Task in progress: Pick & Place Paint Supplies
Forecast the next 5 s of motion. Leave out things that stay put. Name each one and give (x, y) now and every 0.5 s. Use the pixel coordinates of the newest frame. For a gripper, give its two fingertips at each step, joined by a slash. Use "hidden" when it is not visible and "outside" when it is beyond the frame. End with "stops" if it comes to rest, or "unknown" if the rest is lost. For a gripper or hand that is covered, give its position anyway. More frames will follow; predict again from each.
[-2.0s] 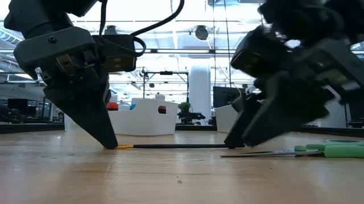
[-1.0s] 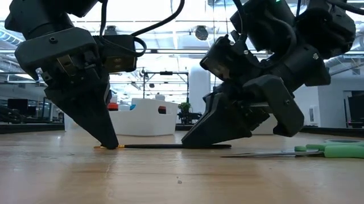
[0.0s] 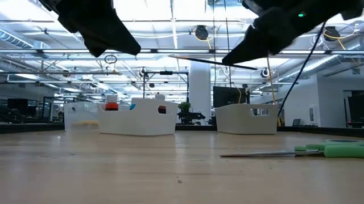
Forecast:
green-handled scissors: (310, 150) (310, 150) (310, 150) (310, 150) (310, 150) (310, 150) (310, 150) (292, 153) (291, 155) (299, 156) (308, 157)
robot's left gripper: (140, 47)/(140, 46) (140, 48)/(140, 45) (154, 40)/(154, 37) (219, 91)/(220, 89) (253, 148)/(255, 147) (234, 173)/(236, 173) (233, 174)/(235, 175) (232, 174)/(233, 175) (232, 172)/(234, 173) (231, 171)/(233, 172) (230, 168)/(233, 168)
robot's right gripper: (221, 62)/(221, 62) (244, 95)/(244, 95) (234, 89)/(240, 93) (253, 17)/(243, 30) (280, 13)/(268, 22) (339, 90)/(329, 102) outside outside (327, 154)/(319, 172) outside/(359, 192) outside/(353, 178)

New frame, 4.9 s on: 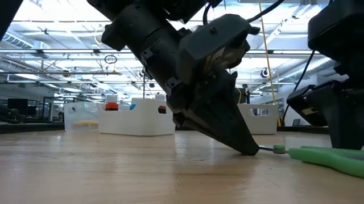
green-handled scissors: (310, 157) (301, 156) (281, 155) (250, 155) (184, 150) (167, 148) (177, 150) (180, 152) (174, 150) (165, 145) (159, 142)
robot's left gripper: (231, 170)/(233, 171) (229, 149)/(232, 149) (199, 116)/(200, 116) (233, 83)/(235, 80) (206, 109)/(207, 108) (96, 138)/(95, 139) (119, 153)/(117, 154) (167, 139)/(167, 139) (218, 113)/(219, 112) (180, 131)/(179, 129) (134, 150)/(127, 151)
robot's right gripper: outside (289, 145)/(258, 141) (232, 124)/(222, 121) (282, 141)/(272, 139) (283, 198)/(283, 198) (271, 201)/(271, 201) (260, 196)/(260, 196) (238, 190)/(238, 190) (210, 166)/(210, 166) (215, 170)/(215, 170) (214, 169)/(214, 169)

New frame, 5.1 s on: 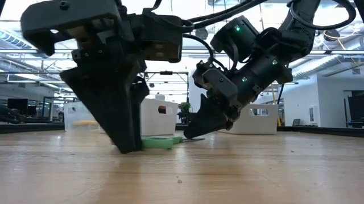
green-handled scissors: (159, 142) (149, 141) (150, 141) (153, 140) (159, 140) (148, 110) (121, 55) (108, 53) (95, 83) (88, 104) (91, 110)
robot's left gripper: (130, 149)/(121, 151) (133, 117)/(125, 124) (108, 132)/(93, 140) (109, 152)/(97, 165) (101, 167)/(99, 170) (104, 141)/(102, 144) (100, 53)/(100, 53) (88, 70)/(89, 70) (75, 104)/(76, 105) (77, 105)/(79, 105) (85, 93)/(93, 94)
robot's right gripper: (214, 169)/(214, 169) (216, 171)/(216, 171) (215, 171)/(215, 171) (214, 170)/(214, 170) (211, 167)/(211, 167) (192, 112)/(192, 112) outside outside stops

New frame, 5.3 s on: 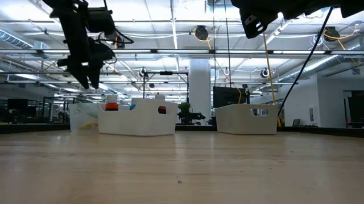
robot's left gripper: (89, 90)/(99, 90) (86, 43)/(87, 34) (86, 51)/(81, 42) (80, 50)/(73, 41) (82, 57)/(74, 46) (82, 59)/(74, 52) stops
robot's right gripper: outside outside outside (283, 29)/(283, 29) (292, 38)/(292, 38) (289, 56)/(289, 56) stops

